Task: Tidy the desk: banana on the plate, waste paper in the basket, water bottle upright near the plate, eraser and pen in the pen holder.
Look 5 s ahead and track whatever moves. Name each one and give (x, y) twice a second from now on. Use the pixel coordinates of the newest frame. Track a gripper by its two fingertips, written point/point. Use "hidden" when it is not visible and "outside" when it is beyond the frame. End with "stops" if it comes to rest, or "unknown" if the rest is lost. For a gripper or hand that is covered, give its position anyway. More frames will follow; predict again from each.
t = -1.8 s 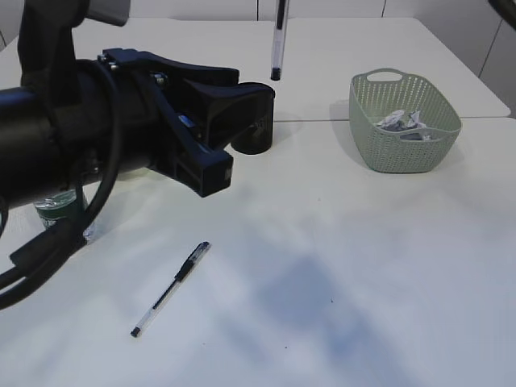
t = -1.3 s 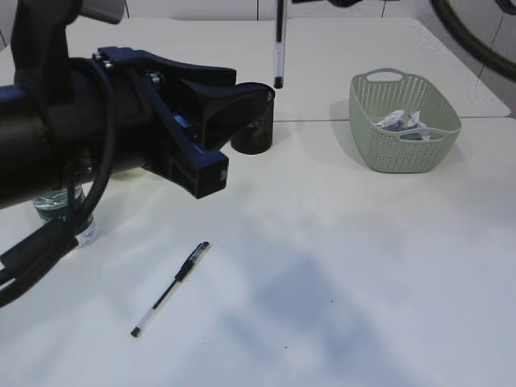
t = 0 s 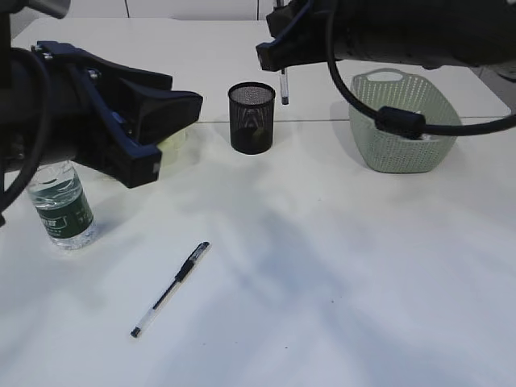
clear pen with black grip: (282, 48) (284, 47) (285, 43) (281, 37) (284, 36) (284, 40) (284, 40) (267, 45) (263, 57) (260, 78) (254, 98)
robot's left gripper: (170, 92)/(193, 107) (163, 106)/(185, 122) (151, 102)/(173, 118) (144, 108)/(166, 123) (143, 110)/(165, 125) (146, 120)/(167, 135) (148, 124)/(169, 139) stops
robot's right gripper: (279, 25)/(284, 23) (288, 24)/(292, 22) (282, 22)/(286, 20) (282, 19)/(287, 17) (280, 19)/(284, 17) (289, 22)/(293, 20) (285, 24)/(289, 23) (268, 35)/(271, 34) (264, 50)/(268, 49) (259, 54)/(267, 51) (254, 57)/(270, 52)

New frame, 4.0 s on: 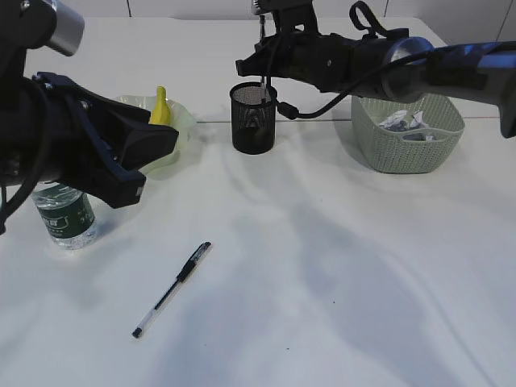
clear pen with black grip: (263, 58) (260, 80) (253, 100) (248, 106) stops
robot's left gripper: (148, 124)/(170, 139) (148, 124)/(170, 139) (148, 124)/(170, 139) (148, 124)/(170, 139) (148, 124)/(170, 139) (134, 133)/(155, 148) (113, 157)/(135, 171) (106, 184)/(127, 198) (119, 236)/(143, 249) (130, 271)/(155, 284) (138, 312)/(164, 322)
robot's right gripper: (264, 52)/(268, 51) (258, 54)/(268, 51) (254, 57)/(270, 52) (252, 57)/(269, 51) (253, 35)/(271, 29) (260, 21)/(279, 15) (278, 47)/(297, 42) (347, 109)/(368, 101) (397, 197)/(420, 187) (405, 238)/(428, 228) (402, 238)/(426, 228)

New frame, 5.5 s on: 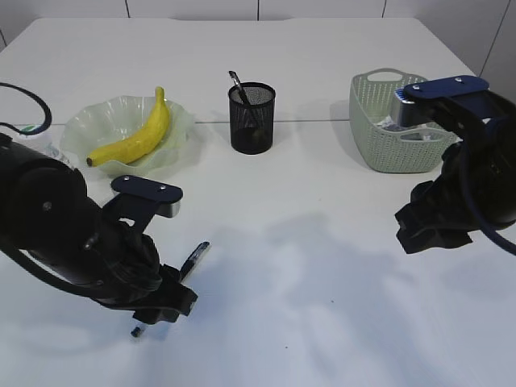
clear pen with black grip: (171, 289) (171, 289) (171, 289) (171, 289) (171, 289) (171, 289) (170, 288) (167, 287) (166, 286) (169, 266) (172, 226)
robot's left gripper: (149, 303)/(173, 312) (130, 297)/(154, 306) (129, 312)/(153, 321) (133, 308)/(157, 317) (135, 306)/(159, 315) (136, 308)/(159, 316) (138, 310)/(159, 318) (143, 316)/(149, 318) (145, 316)/(147, 317) (149, 296)/(151, 297) (152, 257)/(154, 257)
robot's right gripper: (405, 243)/(428, 233) (405, 243)/(428, 233) (405, 243)/(428, 233) (404, 243)/(428, 234) (402, 245)/(425, 235) (402, 247)/(424, 238) (402, 249)/(425, 240) (403, 250)/(424, 241) (403, 250)/(424, 241) (399, 248)/(421, 239) (379, 239)/(400, 232)

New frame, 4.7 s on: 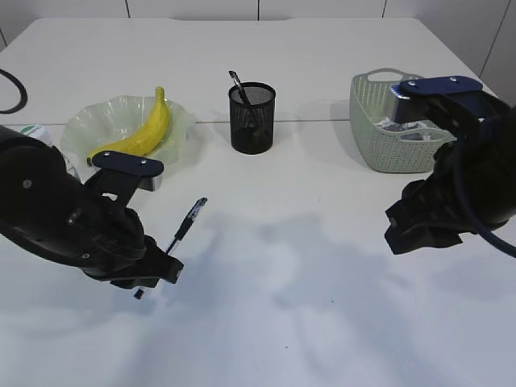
clear pen with black grip: (171, 248) (174, 209) (188, 176) (211, 148) (236, 121) (260, 94) (280, 74) (282, 74) (284, 73) (286, 73) (295, 73)
robot's left gripper: (150, 277)/(153, 278) (152, 243)/(154, 244) (159, 201)/(161, 202) (183, 186)/(186, 187) (219, 158)/(221, 159) (243, 138)/(245, 139) (258, 127)/(260, 128) (270, 124)/(272, 126) (270, 125)/(272, 126) (268, 124)/(275, 127) (251, 140)/(279, 155)
robot's right gripper: (391, 244)/(413, 236) (374, 220)/(395, 214) (347, 175)/(368, 170) (342, 134)/(362, 129) (318, 100)/(339, 97) (304, 58)/(324, 58) (296, 27)/(317, 29) (293, 24)/(311, 26) (297, 19)/(302, 20) stops

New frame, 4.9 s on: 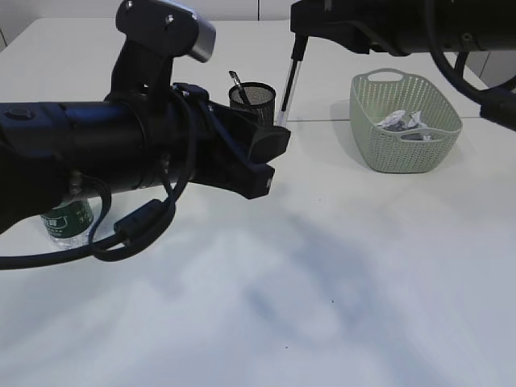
clear pen with black grip: (293, 73) (300, 74) (307, 74) (313, 74) (294, 68) (277, 63) (262, 58) (247, 53) (246, 60) (245, 67) (252, 88)
robot's left gripper: (256, 130)/(282, 144) (231, 154)/(261, 174) (213, 170)/(243, 192) (203, 173)/(232, 195) (191, 171)/(219, 193) (174, 172)/(201, 194) (168, 173)/(195, 195) (166, 176)/(193, 198) stops
robot's right gripper: (299, 19)/(305, 19) (307, 16)/(312, 15) (313, 37)/(318, 34) (305, 49)/(310, 46) (286, 47)/(290, 43) (261, 34)/(265, 32) (244, 39)/(248, 37) (241, 32)/(244, 29) (241, 39)/(245, 37) (238, 46)/(245, 41) (233, 49)/(250, 39)

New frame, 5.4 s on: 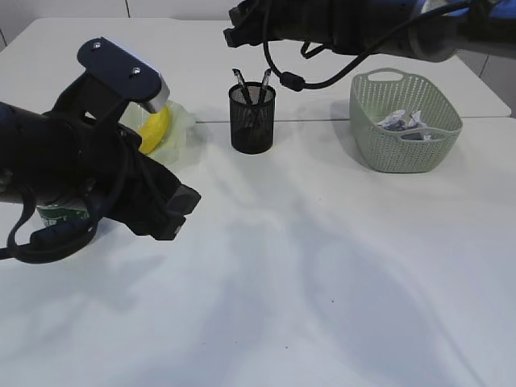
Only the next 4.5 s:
robot's left gripper: (163, 180)/(190, 201) (159, 177)/(186, 199) (143, 173)/(171, 196) (121, 189)/(150, 210) (66, 192)/(101, 212) outside/(23, 228) outside outside outside outside
robot's right gripper: (237, 17)/(256, 7) (230, 29)/(248, 15) (232, 76)/(244, 56) (318, 163)/(330, 146) (388, 145)/(408, 131) (458, 86)/(485, 75) outside outside outside outside

